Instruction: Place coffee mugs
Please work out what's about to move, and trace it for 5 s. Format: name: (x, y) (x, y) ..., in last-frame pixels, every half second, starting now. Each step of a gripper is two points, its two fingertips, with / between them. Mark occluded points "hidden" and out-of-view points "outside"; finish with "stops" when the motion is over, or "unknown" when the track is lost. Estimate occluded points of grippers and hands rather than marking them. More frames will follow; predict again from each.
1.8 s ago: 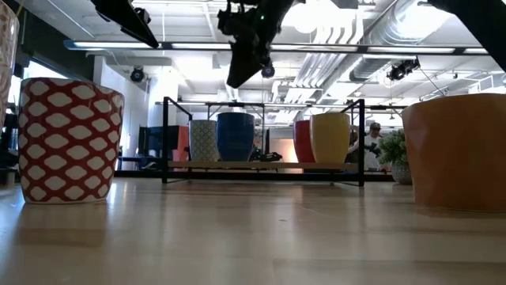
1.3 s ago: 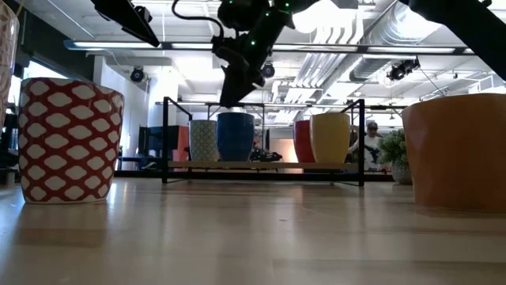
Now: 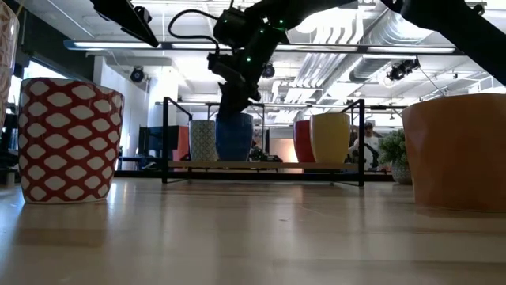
blue mug: (234, 137) (228, 136) (221, 133) (218, 134) stops
robot's right gripper: (219, 120)/(222, 121) (214, 118)/(214, 118) (207, 114)/(207, 114) (205, 118)/(205, 118) (206, 118)/(206, 118) (207, 119)/(207, 119) (207, 118)/(210, 119) (201, 100)/(205, 102) (228, 102)/(232, 102) (245, 109)/(248, 109) (245, 118)/(245, 118)

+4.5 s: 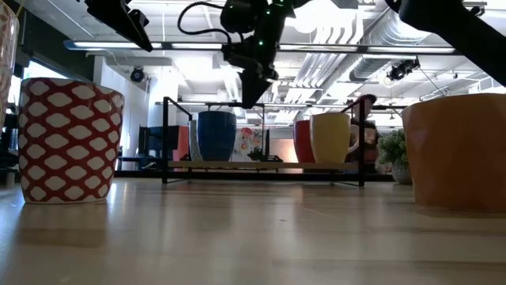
blue mug: (217, 136) (217, 136) (217, 136) (212, 135) (211, 135) (211, 135) (209, 135) (205, 135) (200, 135) stops
robot's right gripper: (245, 109)/(248, 109) (245, 118)/(245, 118) (239, 118)/(239, 118) (232, 122)/(232, 122) (235, 124)/(235, 124) (238, 123)/(238, 123) (232, 121)/(232, 121) (226, 119)/(226, 119) (220, 116)/(221, 116) (226, 120)/(227, 120) (217, 115)/(217, 115)

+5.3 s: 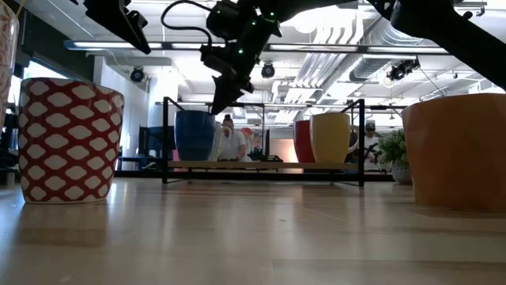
robot's left gripper: (149, 53)/(139, 47) (147, 54)/(136, 48) (147, 55)/(136, 48) (148, 54)/(138, 46) (161, 44)/(155, 35) (161, 45)/(155, 36) (166, 41)/(161, 32) (182, 53)/(172, 44) outside (141, 2)/outside (110, 85)/(92, 79)
robot's right gripper: (213, 113)/(213, 113) (212, 112)/(212, 112) (212, 98)/(212, 98) outside outside outside (335, 23)/(335, 23) (365, 44)/(365, 44) (373, 37)/(373, 37) (377, 43)/(376, 43) (383, 38)/(383, 38)

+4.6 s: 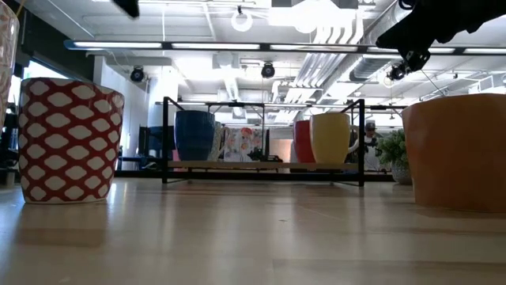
red and white patterned mug: (70, 141) (70, 141) (70, 141) (71, 141) (82, 137) (101, 131) (180, 79) (219, 66) (240, 87) (245, 112) (246, 125)
robot's left gripper: (135, 19)/(122, 6) (107, 91)/(90, 86) (102, 122)/(86, 121) (112, 131)/(97, 130) (106, 140)/(93, 139) (129, 142)/(128, 142) (203, 89)/(202, 89) (229, 64)/(229, 64) (251, 86)/(251, 86) (253, 115)/(253, 115) (254, 128)/(254, 128)
robot's right gripper: (378, 42)/(378, 43) (383, 37)/(383, 38) (385, 36)/(385, 36) (385, 37)/(385, 37) (386, 38)/(385, 38) (386, 38)/(386, 39) (386, 39)/(386, 40) (382, 36)/(382, 37) (381, 34)/(381, 34) (381, 32)/(381, 33) (379, 26)/(378, 26)

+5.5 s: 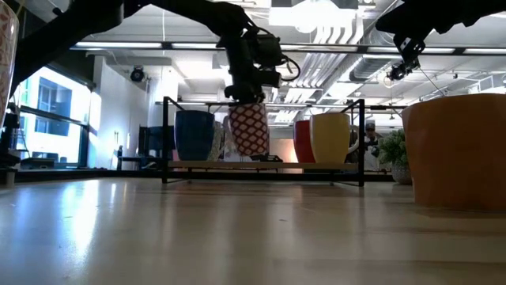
robot's left gripper: (254, 129)/(254, 130) (252, 134)/(251, 134) (251, 134)/(249, 135) (257, 115)/(254, 117) (248, 62)/(246, 57) outside (187, 28)/(182, 18) (179, 63)/(175, 57) (176, 65)/(170, 59) (168, 66)/(161, 60) (167, 67)/(160, 62)
robot's right gripper: (378, 24)/(378, 24) (378, 24)/(378, 24) (380, 22)/(379, 22) (381, 27)/(381, 27) (377, 30)/(377, 30) (379, 2)/(379, 2) (364, 15)/(364, 15) (291, 25)/(291, 26) (249, 64)/(250, 66) (244, 92)/(246, 95) (240, 105)/(242, 106)

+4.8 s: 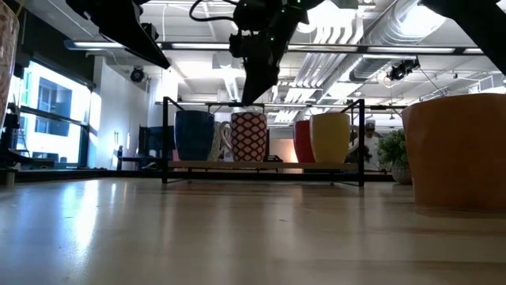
red and white patterned mug: (247, 137) (247, 137) (247, 137) (248, 137) (250, 138) (253, 138) (259, 140) (266, 141) (267, 141) (263, 141) (260, 140)
robot's right gripper: (243, 104)/(244, 105) (241, 106)/(243, 107) (242, 109)/(244, 110) (240, 123)/(242, 123) (244, 125)/(244, 125) (248, 126)/(248, 126) (254, 128)/(254, 128) (260, 130)/(260, 130) (261, 130)/(261, 130) (262, 130)/(262, 130) (252, 127)/(252, 127)

